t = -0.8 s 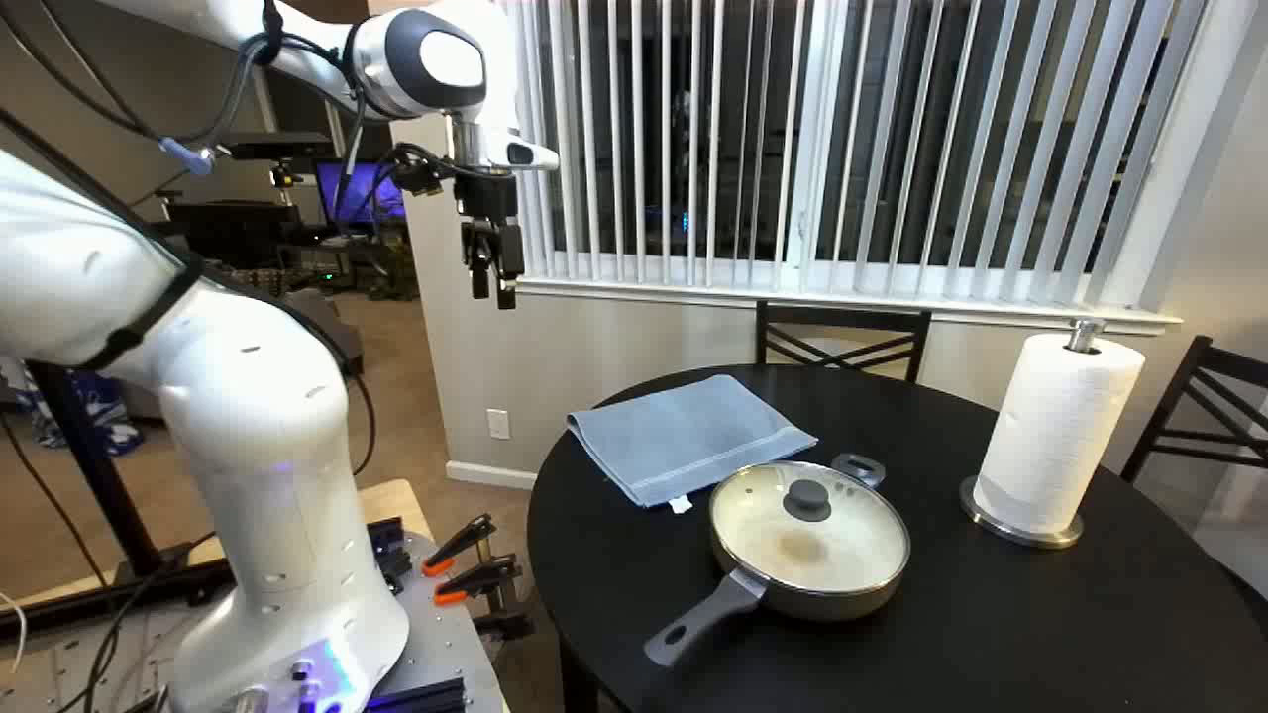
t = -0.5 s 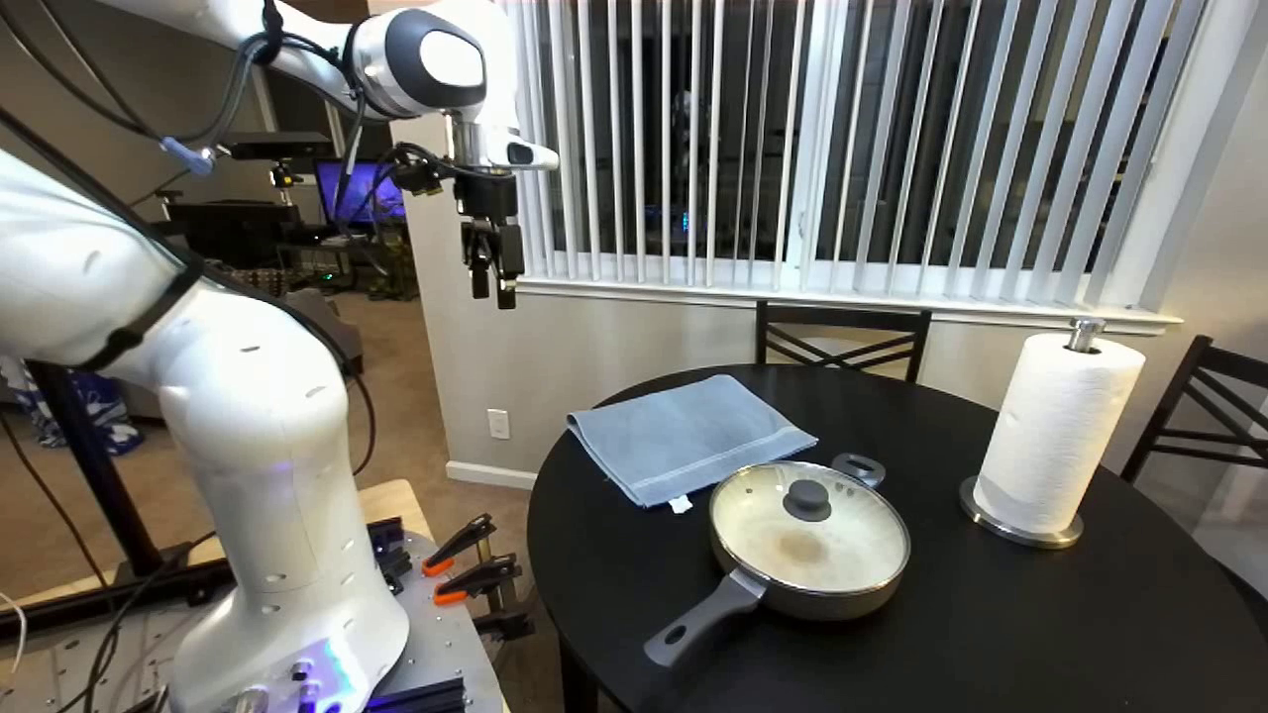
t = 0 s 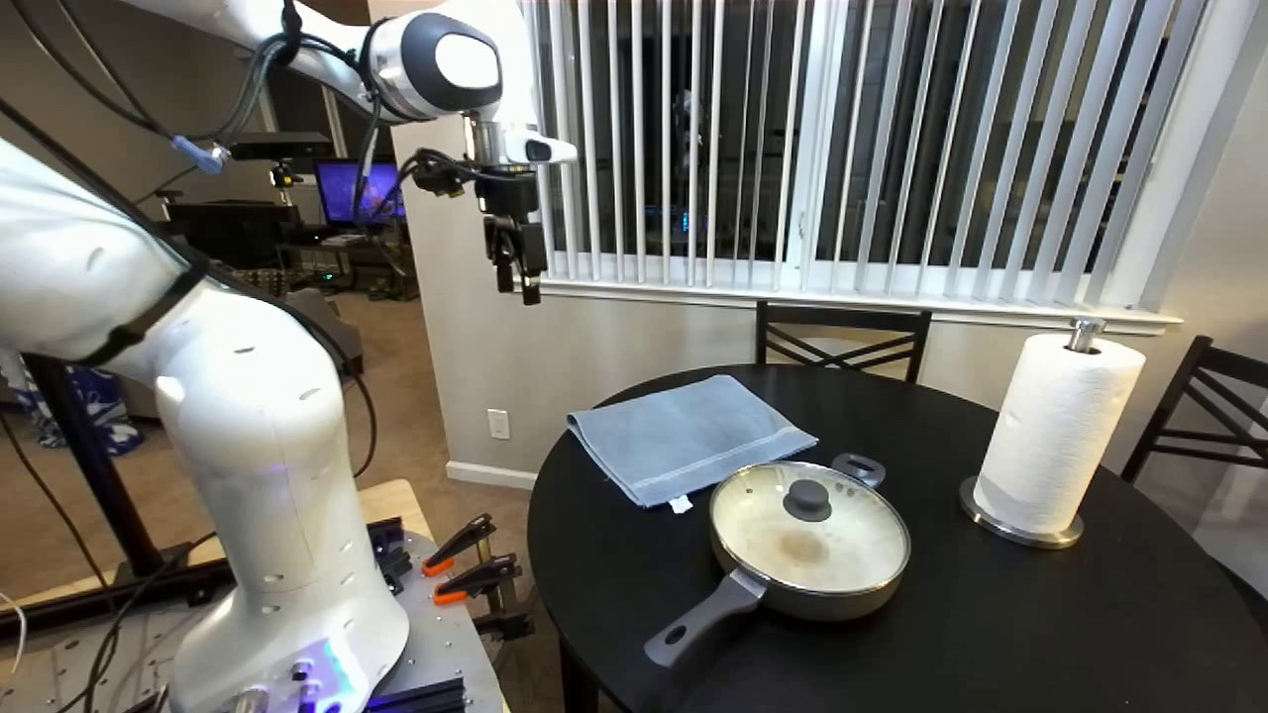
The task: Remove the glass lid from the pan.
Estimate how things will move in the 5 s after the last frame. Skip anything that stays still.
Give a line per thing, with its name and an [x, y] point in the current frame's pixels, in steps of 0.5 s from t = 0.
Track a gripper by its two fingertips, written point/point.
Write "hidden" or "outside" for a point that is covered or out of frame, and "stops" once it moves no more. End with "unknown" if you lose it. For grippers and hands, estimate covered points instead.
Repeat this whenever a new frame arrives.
gripper: [532, 304]/[509, 294] [640, 360]/[628, 333] [648, 414]/[649, 379] [649, 412]/[650, 378] [738, 451]/[740, 411] [797, 496]/[806, 457] [806, 498]/[816, 464] [786, 513]/[805, 483] [779, 519]/[802, 490] [790, 513]/[814, 483] [793, 512]/[810, 489]

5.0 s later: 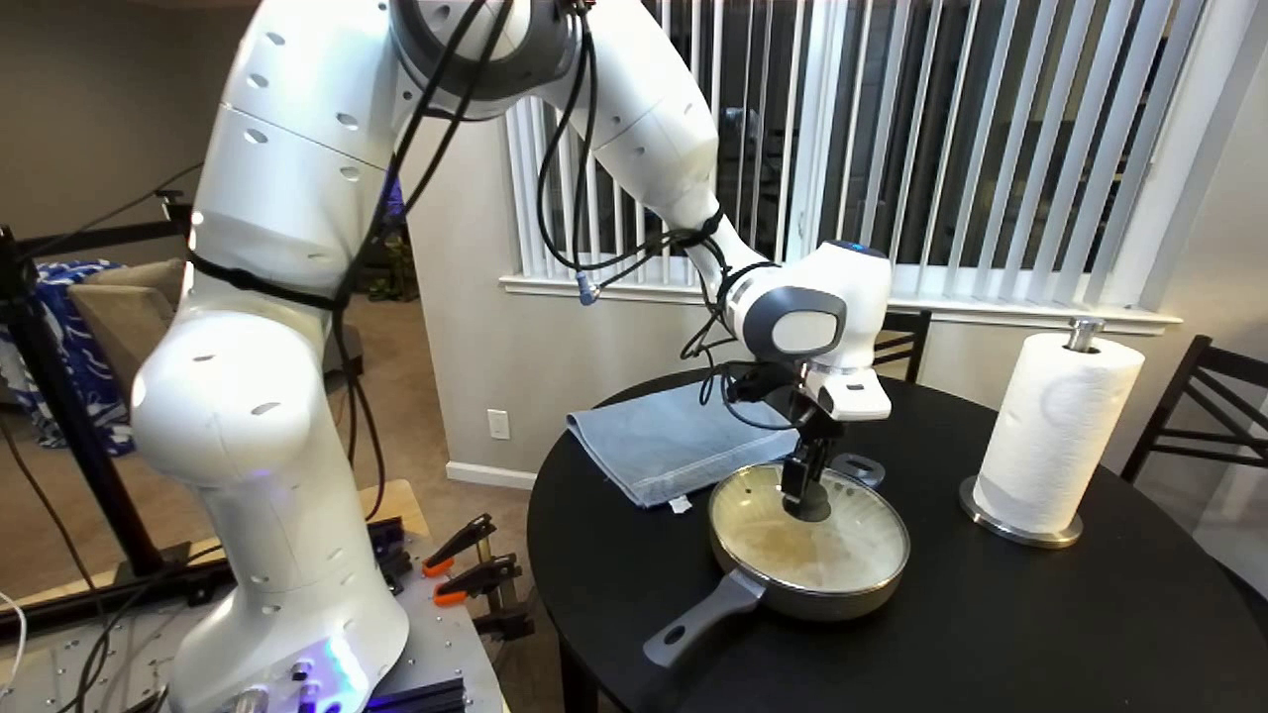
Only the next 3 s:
glass lid with gray knob: [808, 523] [810, 519] [800, 468] [734, 421] [689, 418] [663, 423] [672, 434]
gripper: [793, 512]/[810, 489] [797, 510]/[811, 491] [791, 459]/[799, 439] [728, 413]/[728, 397] [665, 387]/[658, 375] [665, 420]/[655, 408] [682, 414]/[670, 396]

